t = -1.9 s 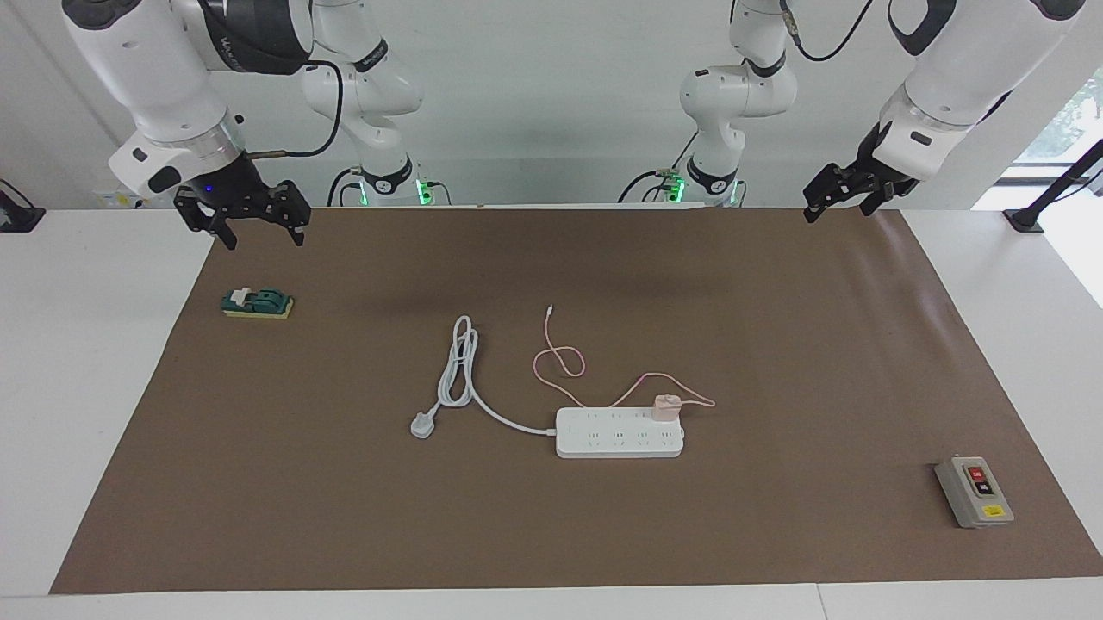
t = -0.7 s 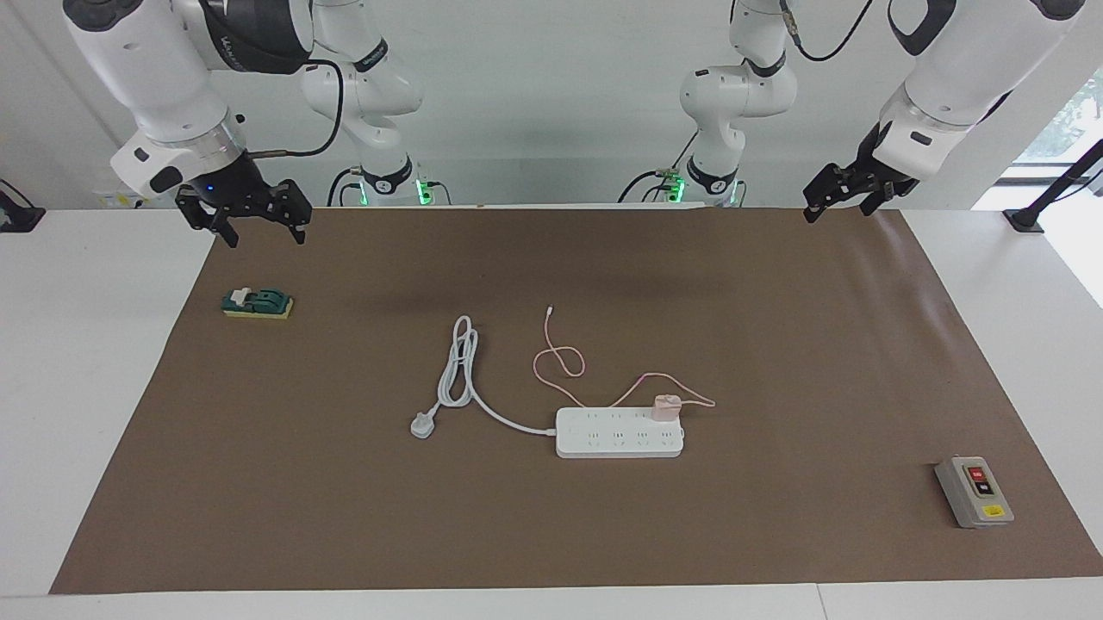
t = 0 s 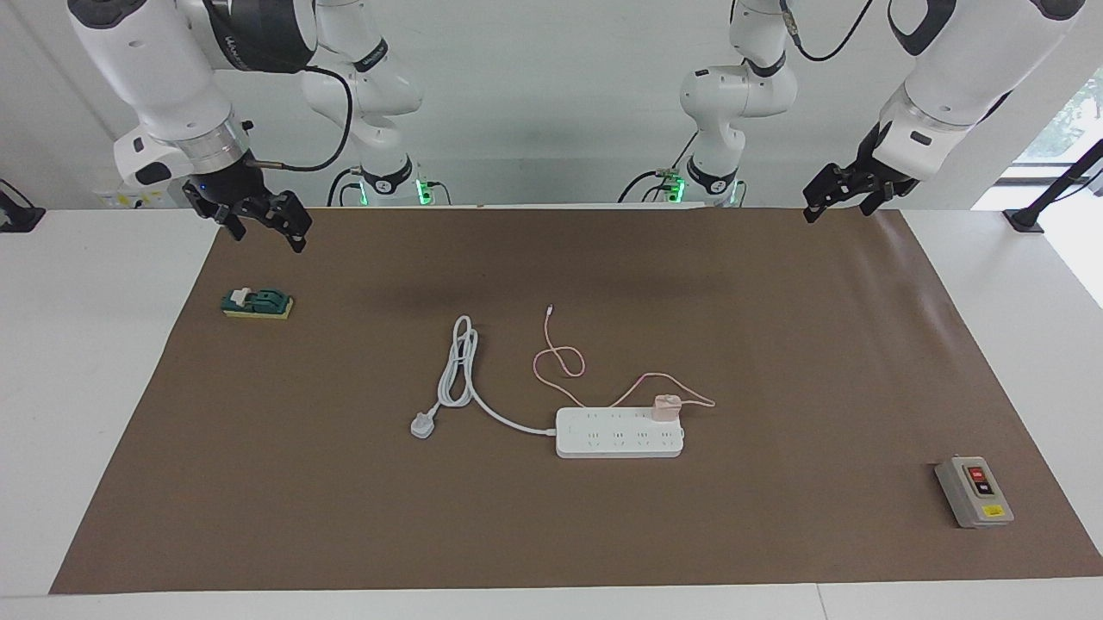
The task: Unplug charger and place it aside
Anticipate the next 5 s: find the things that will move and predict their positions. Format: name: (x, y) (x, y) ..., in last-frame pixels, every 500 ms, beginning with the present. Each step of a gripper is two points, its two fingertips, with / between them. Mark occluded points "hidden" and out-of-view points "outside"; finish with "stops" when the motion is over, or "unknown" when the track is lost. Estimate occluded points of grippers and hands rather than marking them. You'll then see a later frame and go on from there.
robot's left gripper: (812, 217)/(864, 210) (812, 217)/(864, 210) (812, 217)/(864, 210) (812, 217)/(864, 210) (813, 219)/(865, 211) (816, 223)/(869, 216) (817, 225)/(870, 218) (818, 225)/(870, 218) (818, 225)/(870, 218) (819, 238)/(871, 231) (770, 291)/(804, 266)
robot's right gripper: (256, 233)/(306, 251) (290, 235)/(326, 267) (340, 264)/(360, 305) (414, 298)/(416, 347) (479, 312)/(477, 363) (516, 335)/(518, 385) (541, 360)/(543, 409) (553, 371)/(555, 419) (565, 389)/(569, 438) (569, 393)/(574, 441) (573, 392)/(580, 439)

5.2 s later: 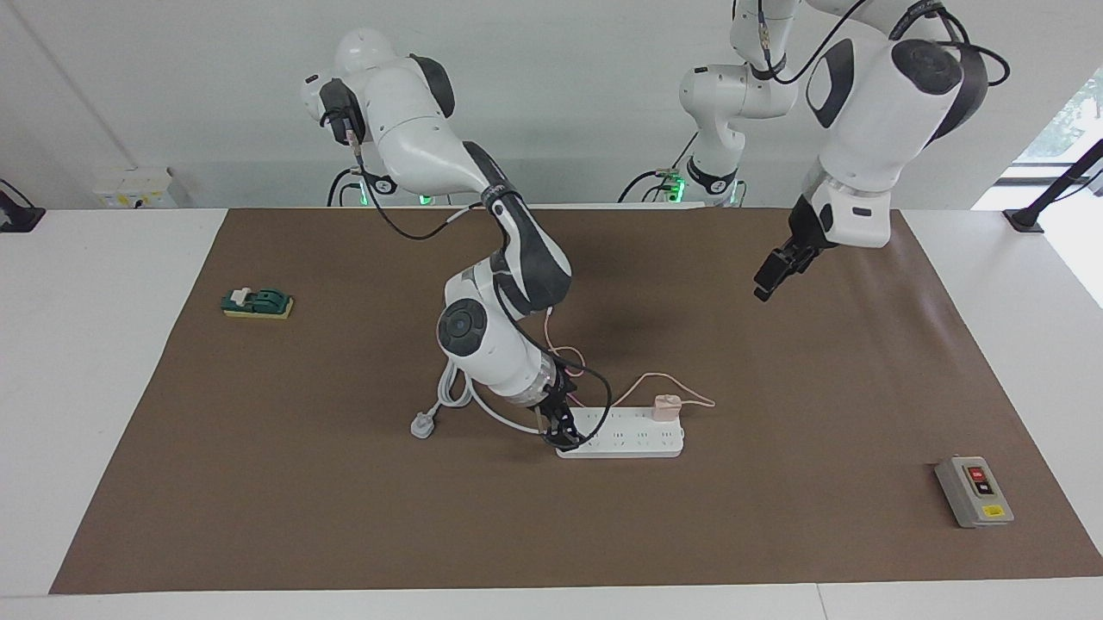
pink charger with cable: (667, 408) (667, 408) (667, 408) (667, 408) (667, 408) (667, 408) (667, 408) (667, 408) (690, 396) (765, 370) (835, 349)
robot's left gripper: (746, 327)/(770, 294) (715, 390)/(709, 344) (692, 422)/(683, 375) (685, 434)/(675, 388) (676, 434)/(668, 390) (673, 424)/(669, 405) (672, 422)/(669, 407) (672, 421)/(669, 406) (700, 413)/(696, 397) (775, 378)/(772, 362) (848, 359)/(852, 344)
robot's right gripper: (574, 397)/(581, 444) (572, 401)/(579, 448) (574, 406)/(579, 453) (574, 406)/(579, 453) (573, 407)/(578, 453) (571, 410)/(577, 455) (571, 413)/(576, 456) (571, 413)/(576, 456) (571, 413)/(576, 456) (570, 409)/(576, 454) (537, 380)/(544, 429)

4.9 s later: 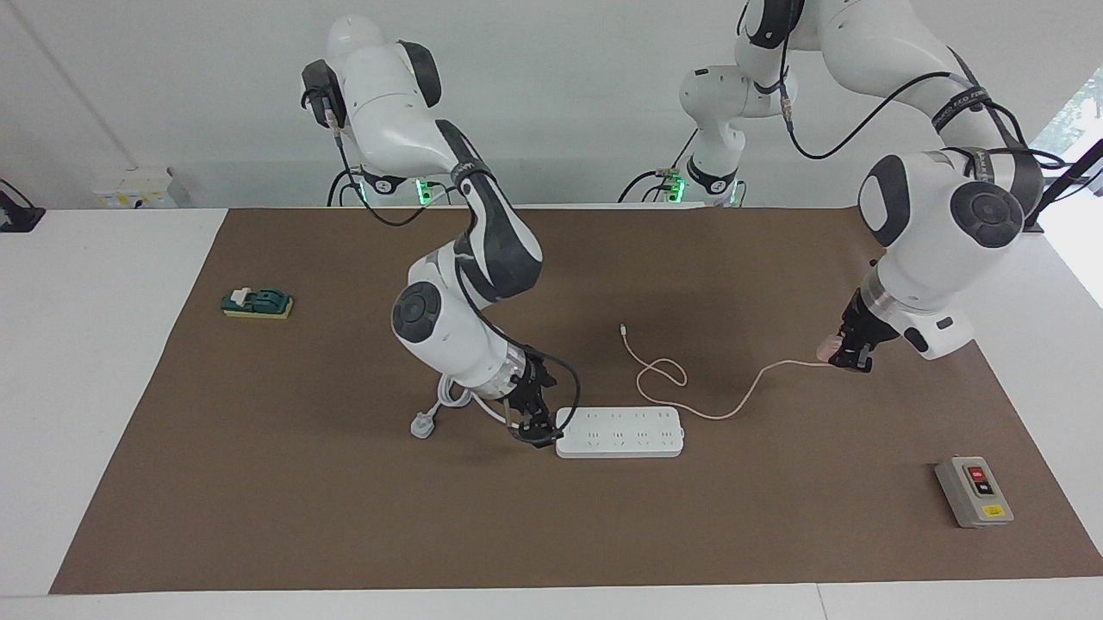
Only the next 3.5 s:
robot's left gripper: (838, 362)/(840, 346) (845, 354)/(852, 341) (839, 344)/(852, 329) (844, 340)/(875, 311) (832, 303)/(874, 279) (819, 264)/(866, 244) (807, 254)/(859, 244) (818, 257)/(871, 248)
robot's right gripper: (552, 387)/(558, 435) (476, 356)/(492, 402) (375, 303)/(415, 332) (278, 245)/(338, 253) (272, 230)/(330, 237) (257, 236)/(317, 239) stops

